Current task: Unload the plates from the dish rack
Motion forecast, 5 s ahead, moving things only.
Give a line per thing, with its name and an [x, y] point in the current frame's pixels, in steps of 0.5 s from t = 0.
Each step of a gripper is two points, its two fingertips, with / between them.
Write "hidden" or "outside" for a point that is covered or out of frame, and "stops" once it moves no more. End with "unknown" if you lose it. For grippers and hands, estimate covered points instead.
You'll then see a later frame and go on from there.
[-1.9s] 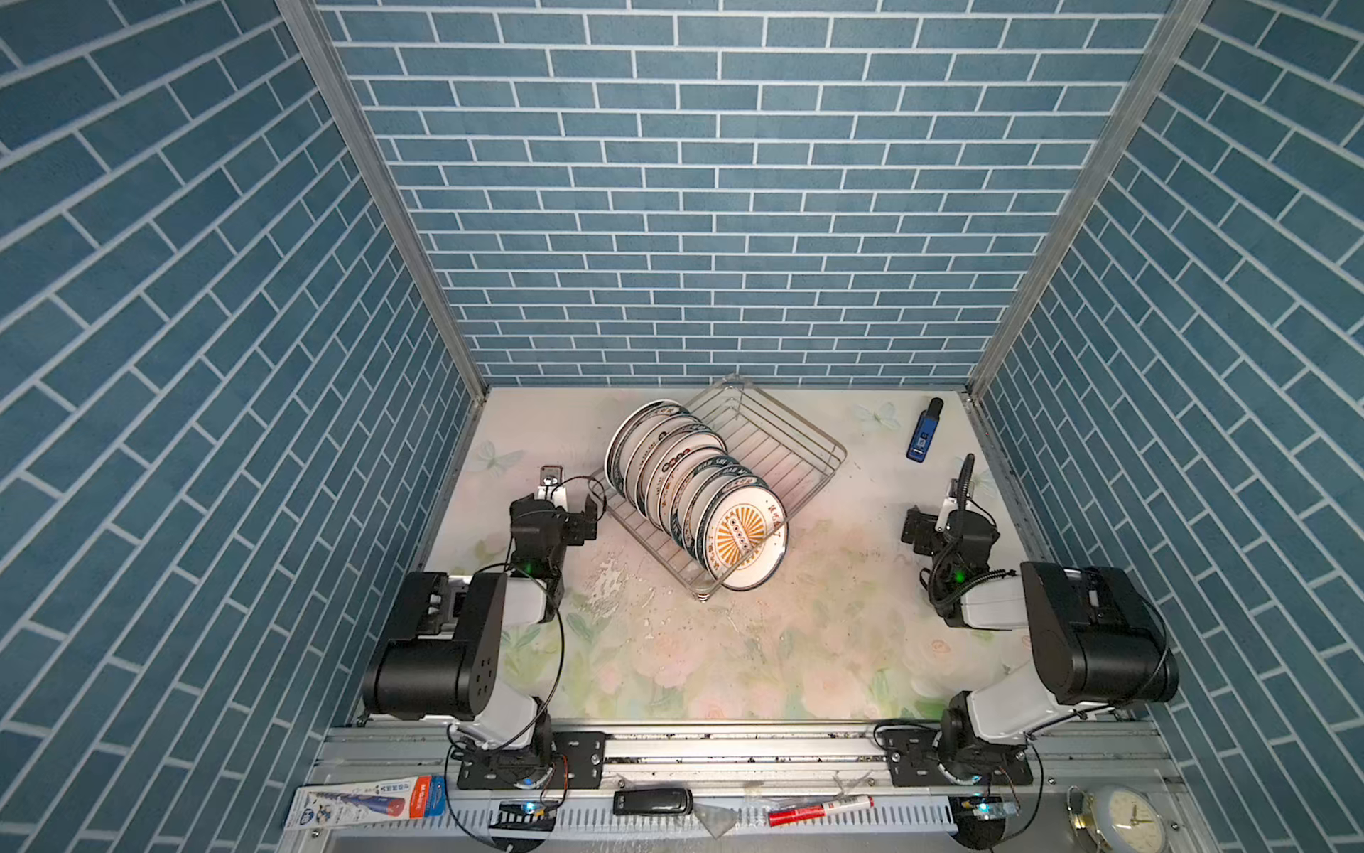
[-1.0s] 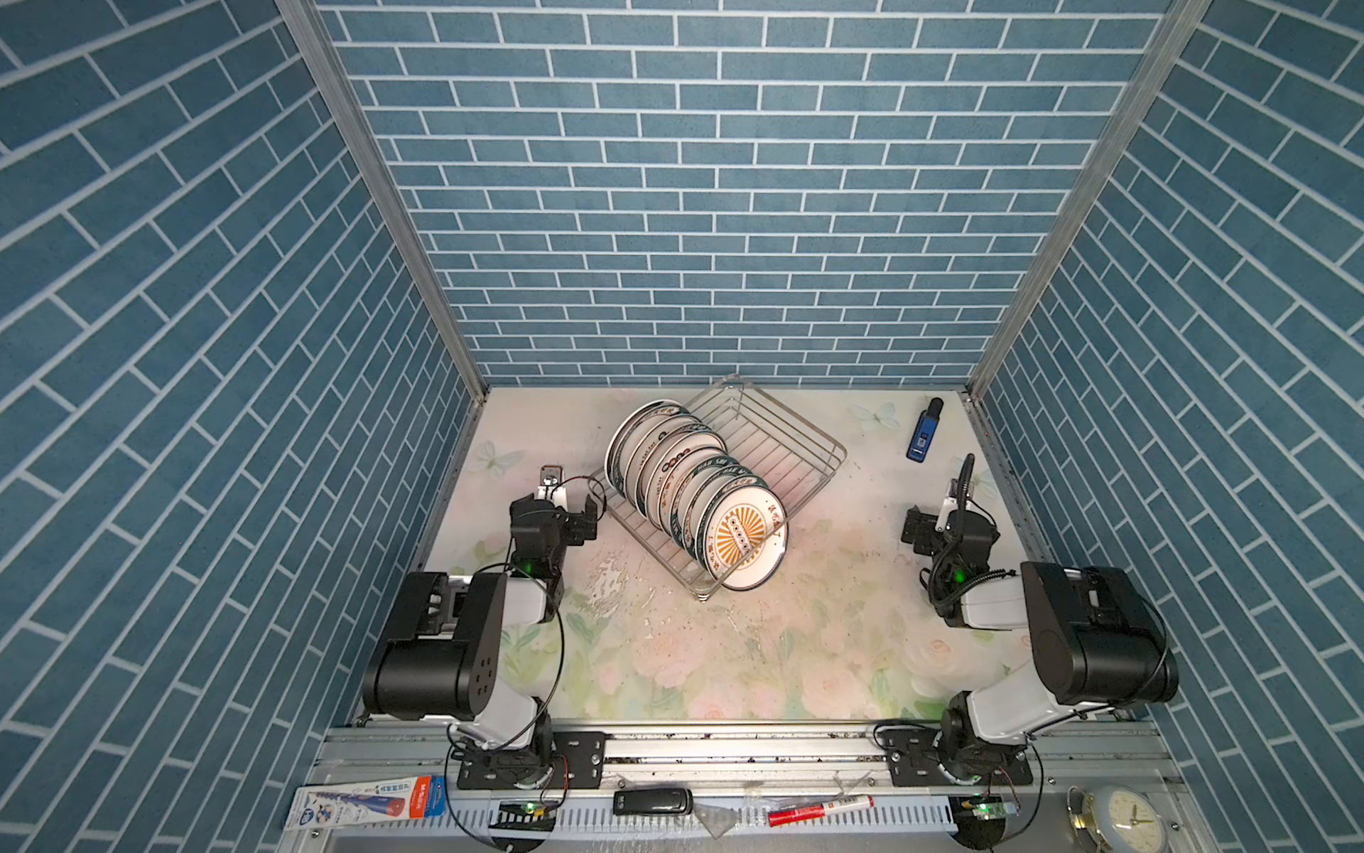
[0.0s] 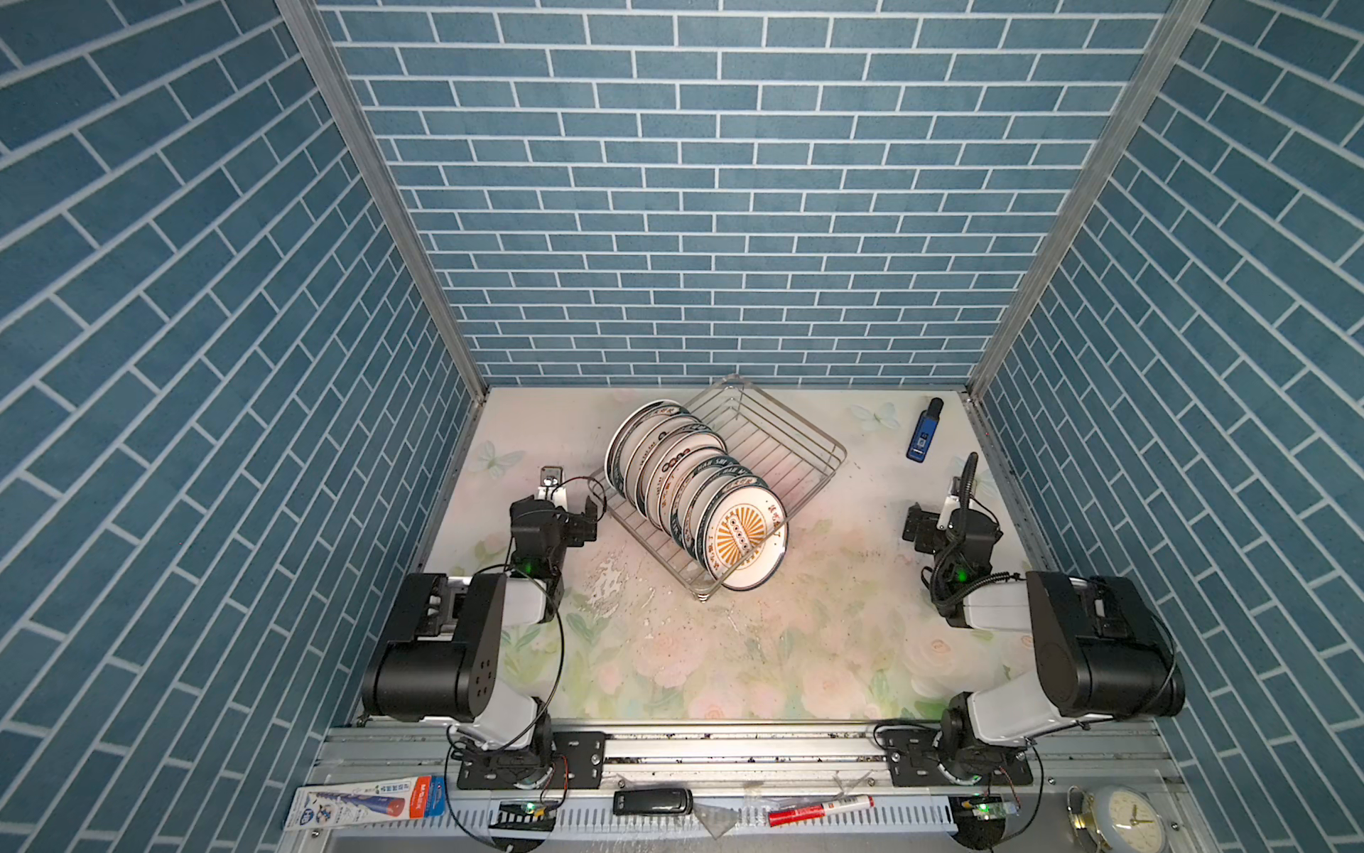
wire dish rack: [720, 484] [720, 484] [720, 484] [720, 484] [720, 484] [720, 484] [720, 484] [720, 484] [712, 484] [699, 485] [690, 488]
orange sunburst plate: [744, 537] [744, 537] [744, 537] [744, 537] [744, 537] [744, 537] [744, 537] [743, 538] [732, 540] [705, 543] [679, 549]
green-rimmed white plate: [733, 527] [733, 527] [733, 527] [733, 527] [733, 527] [733, 527] [733, 527] [733, 527] [722, 529] [697, 530] [674, 537]
robot's left gripper: [536, 497]/[588, 499] [525, 470]/[581, 469] [535, 491]/[589, 477] [555, 531]/[607, 511] [565, 548]/[614, 525] [568, 551]/[616, 526] [568, 554]/[613, 527] [569, 554]/[610, 528] [566, 549]/[607, 524] [555, 548]/[596, 522] [535, 547]/[575, 517]
robot's right gripper: [917, 507]/[971, 517] [933, 476]/[991, 488] [923, 461]/[982, 473] [850, 468]/[904, 469] [819, 446]/[864, 440] [802, 435]/[837, 430] [796, 442]/[822, 438] [800, 442]/[819, 438] [802, 444]/[814, 442] [793, 451]/[801, 450] [790, 471]/[795, 471]

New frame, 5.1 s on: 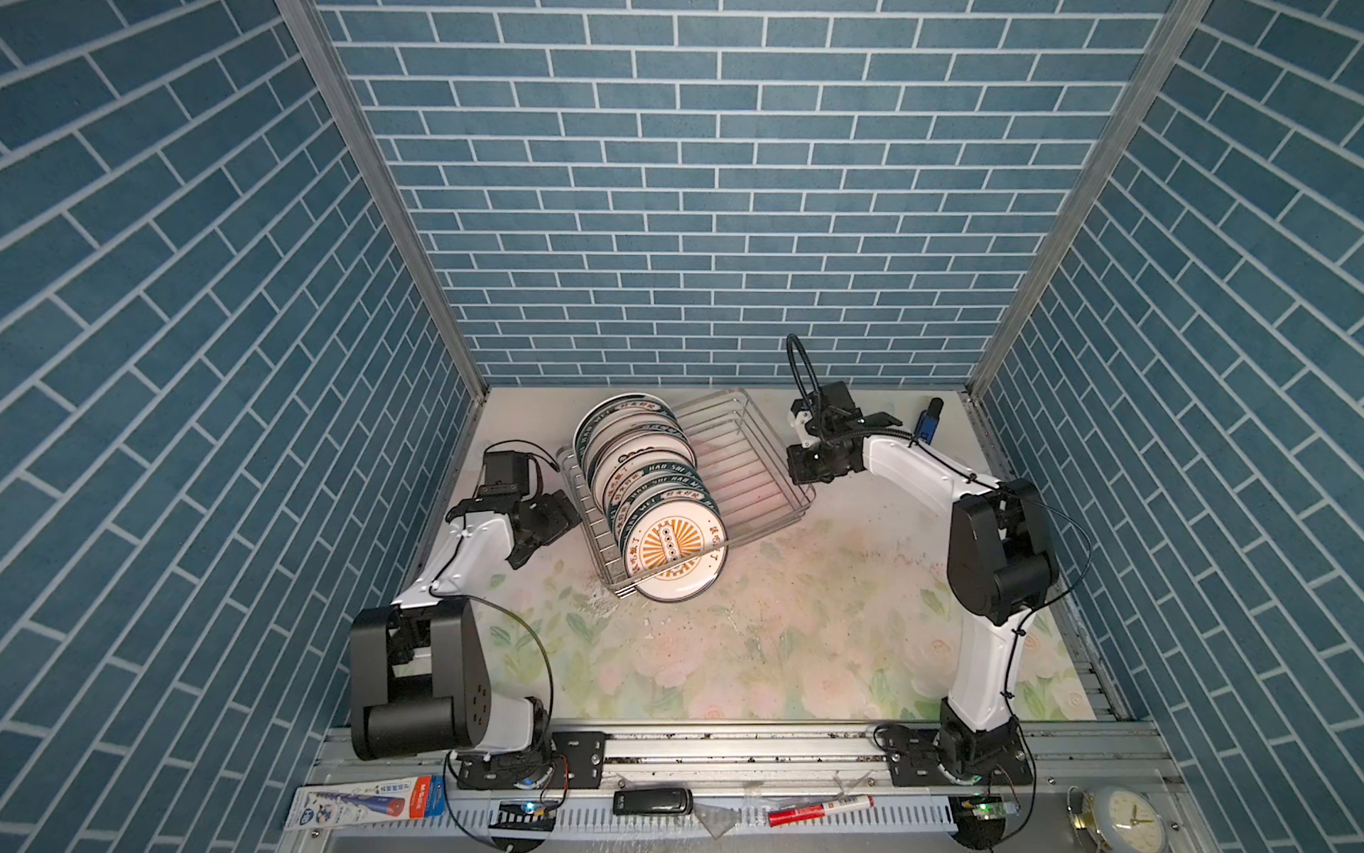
wire dish rack: [688, 488] [690, 488] [693, 488] [694, 488] [695, 488] [695, 488] [697, 487] [728, 482] [777, 474] [828, 482] [860, 492]
orange sunburst plate: [676, 550] [669, 552] [665, 552] [665, 552] [665, 552] [661, 552] [661, 551] [688, 537] [729, 516] [767, 512] [788, 515]
green-rimmed white plate: [671, 537] [667, 540] [663, 540] [663, 540] [663, 540] [660, 540] [660, 537] [687, 524] [732, 504] [774, 501] [799, 505]
robot's left gripper: [535, 546]/[575, 517] [534, 542]/[573, 513] [533, 536]/[572, 507] [519, 530]/[561, 499] [538, 561]/[576, 529] [560, 551]/[592, 521] [578, 528]/[608, 502] [586, 507]/[618, 481] [594, 492]/[628, 467] [594, 505]/[629, 480] [605, 518]/[640, 495]
robot's right gripper: [789, 474]/[793, 474] [794, 484]/[797, 484] [800, 495]/[802, 495] [800, 498]/[802, 499] [798, 499]/[801, 499] [799, 504]/[801, 504] [802, 508]/[805, 508] [829, 497]/[831, 498] [874, 496]/[877, 497] [921, 546]/[924, 548] [945, 579]/[948, 581]

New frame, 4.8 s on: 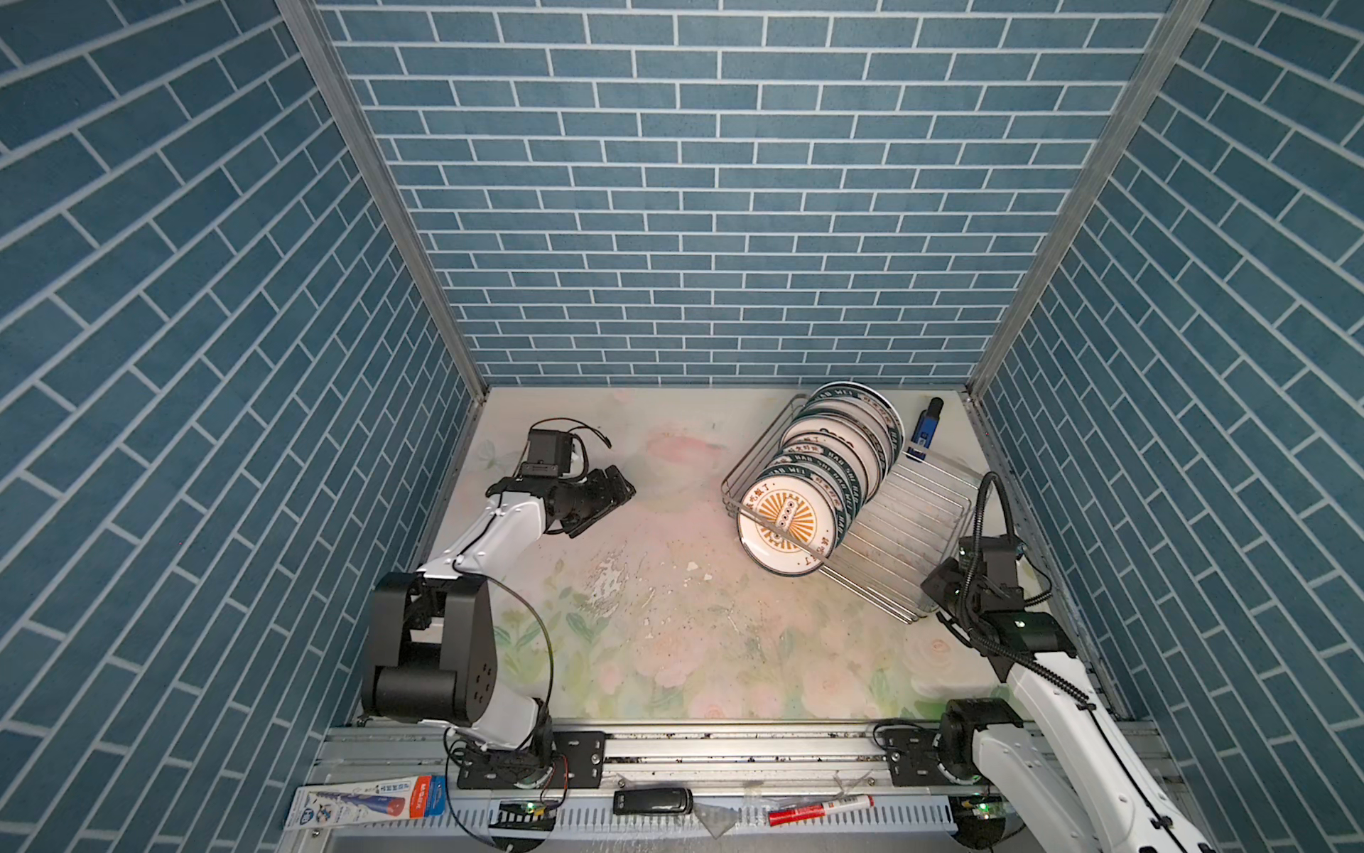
wire dish rack: [855, 499] [867, 482] [876, 474] stops
orange sunburst plate: [784, 525] [793, 501] [801, 487] [808, 476] stops
green-rimmed white plate: [795, 514] [806, 490] [814, 477] [821, 467] stops
robot's left gripper: [599, 515]/[634, 491] [616, 521]/[653, 500] [620, 523]/[657, 503] [611, 527]/[650, 508] [603, 530]/[646, 510] [581, 522]/[629, 504] [569, 517]/[620, 499] stops
robot's right gripper: [944, 581]/[946, 583] [946, 563]/[948, 565] [951, 552]/[953, 555] [951, 541]/[955, 547] [936, 552]/[958, 584] [922, 524]/[970, 560] [894, 502]/[951, 518] [835, 483]/[881, 487] [826, 484]/[853, 487] [824, 482]/[847, 482] [822, 475]/[835, 474]

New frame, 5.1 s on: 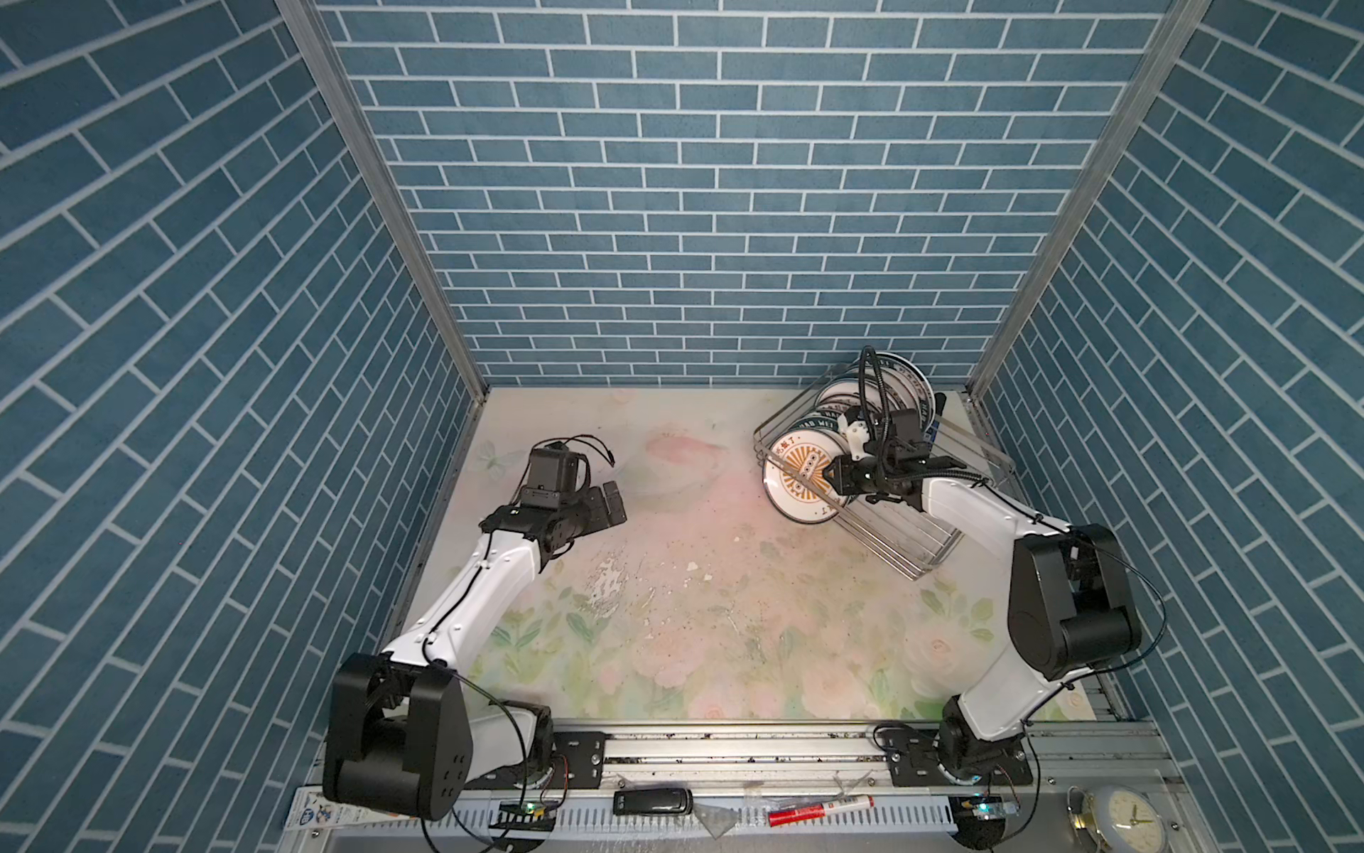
orange sunburst plate: [808, 476] [804, 476] [799, 476] [802, 476] [806, 472] [815, 463] [818, 458] [830, 442] [807, 448] [749, 480] [705, 498]
robot's left gripper: [570, 518]/[620, 501] [568, 524]/[619, 507] [568, 523]/[618, 506] [569, 526]/[619, 509] [570, 527]/[620, 511] [570, 527]/[620, 510] [570, 528]/[620, 511] [570, 527]/[620, 510] [581, 530]/[628, 514] [604, 530]/[645, 513] [624, 525]/[657, 507]
robot's right gripper: [822, 474]/[834, 473] [823, 472]/[830, 471] [821, 472]/[825, 471] [826, 473]/[829, 472] [832, 472]/[835, 471] [841, 469]/[844, 468] [844, 459]/[847, 458] [856, 444]/[860, 442] [851, 439]/[854, 440] [778, 489]/[780, 490] [729, 509]/[730, 511]

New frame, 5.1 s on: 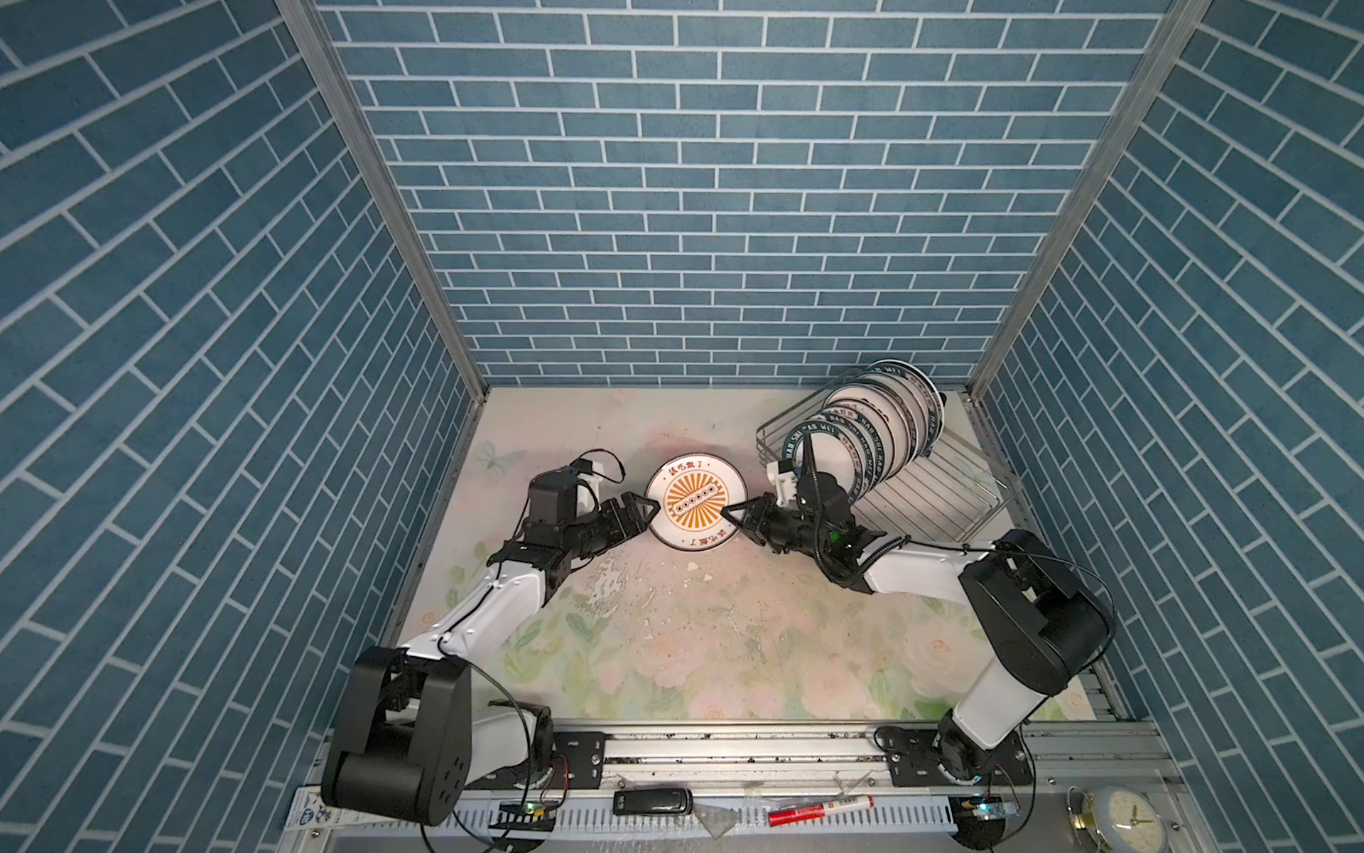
orange sunburst plate: [695, 501] [680, 499] [682, 497] [678, 508] [649, 506] [623, 508] [610, 517] [593, 508] stops
robot's left gripper: [629, 522]/[658, 505] [647, 509]/[658, 502] [651, 501]/[653, 499] [648, 508]/[650, 507] [621, 511]/[623, 509] [591, 524]/[593, 522] [580, 526]/[582, 524] [564, 513]/[565, 511] [562, 523]/[567, 516] [552, 521]/[566, 504] [535, 526]/[564, 495]
robot's right gripper: [723, 511]/[724, 513] [708, 509]/[709, 510] [703, 510]/[708, 516] [696, 508]/[711, 519] [707, 502]/[734, 508] [783, 488]/[838, 481] [821, 513]/[879, 508] [827, 520]/[884, 514] [839, 521]/[898, 517] [841, 527]/[900, 524] [864, 519]/[926, 520]

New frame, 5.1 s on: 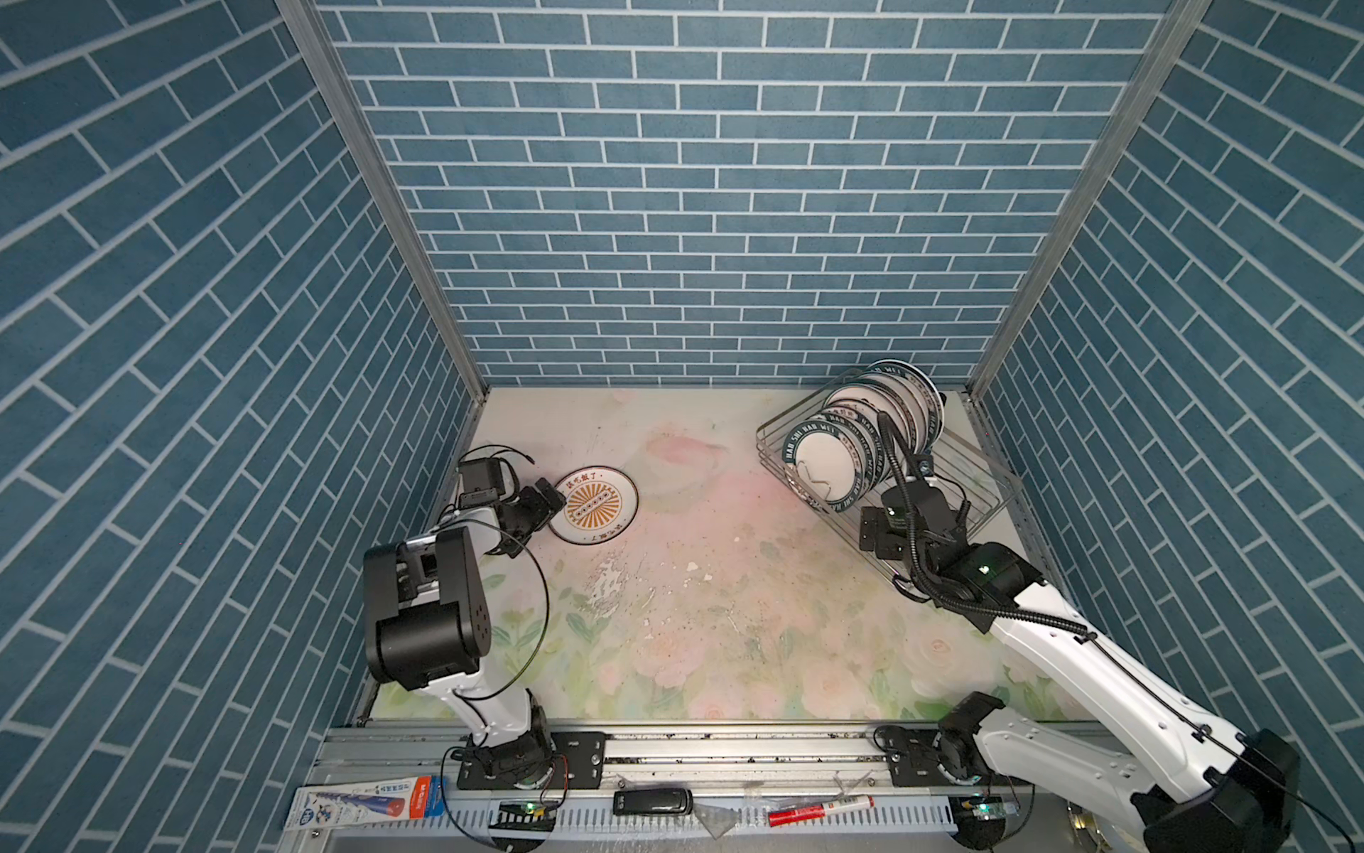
robot's left gripper: [530, 531]/[563, 497] [509, 521]/[549, 487] [524, 522]/[572, 495] [567, 537]/[616, 517] [587, 549]/[635, 531] [584, 547]/[633, 529] stops
robot's right gripper: [872, 512]/[935, 516] [879, 462]/[943, 469] [845, 443]/[902, 439] [834, 449]/[880, 446] [830, 446]/[870, 443] [838, 436]/[873, 434] [832, 448]/[861, 447] [829, 458]/[848, 457] [832, 466]/[843, 465] [837, 469]/[843, 468] [843, 462]/[848, 461]

